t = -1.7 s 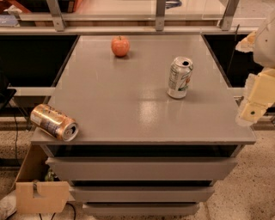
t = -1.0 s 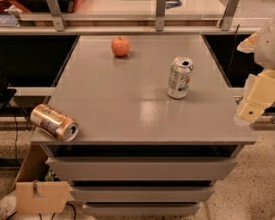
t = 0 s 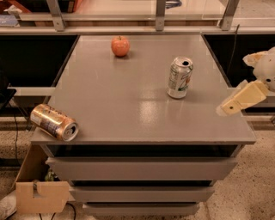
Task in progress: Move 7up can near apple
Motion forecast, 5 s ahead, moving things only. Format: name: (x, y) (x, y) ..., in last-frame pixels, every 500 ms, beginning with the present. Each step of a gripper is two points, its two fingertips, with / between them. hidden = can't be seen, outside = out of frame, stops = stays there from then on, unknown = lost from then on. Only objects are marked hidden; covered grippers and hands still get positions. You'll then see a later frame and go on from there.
silver 7up can: (180, 78) (180, 78) (180, 78) (180, 78) (180, 78) (180, 78) (180, 78) (179, 78) (174, 79) (169, 80) (169, 76)
white robot gripper with yellow fingers: (219, 112)/(244, 60) (216, 110)/(242, 58) (206, 109)/(229, 59) (194, 109)/(213, 61) (186, 108)/(205, 63) (179, 106)/(198, 63) (172, 105)/(192, 63) (166, 104)/(185, 64) (162, 98)/(177, 68) (159, 92)/(170, 72) (159, 86)/(171, 68)

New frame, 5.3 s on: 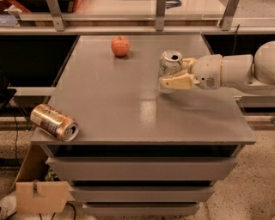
silver 7up can: (170, 72) (171, 59) (165, 56) (157, 50) (148, 42) (144, 39) (140, 39) (137, 40) (135, 41) (134, 42) (134, 43)
white robot gripper with yellow fingers: (160, 81)/(171, 63) (161, 69)/(173, 50) (157, 66)/(167, 48) (150, 61)/(159, 43) (142, 52)/(150, 34) (137, 49)/(145, 32) (133, 48)/(141, 32) (130, 48)/(139, 33) (128, 48)/(137, 34) stops

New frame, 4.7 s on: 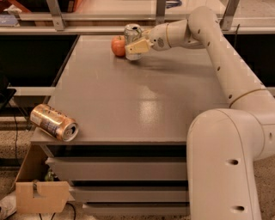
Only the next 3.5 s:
white robot gripper with yellow fingers: (126, 49)/(135, 36) (127, 49)/(136, 36) (127, 50)/(137, 36) (128, 53)/(139, 34) (128, 56)/(141, 32) (131, 58)/(145, 31) (138, 57)/(152, 30) (143, 57)/(157, 29)

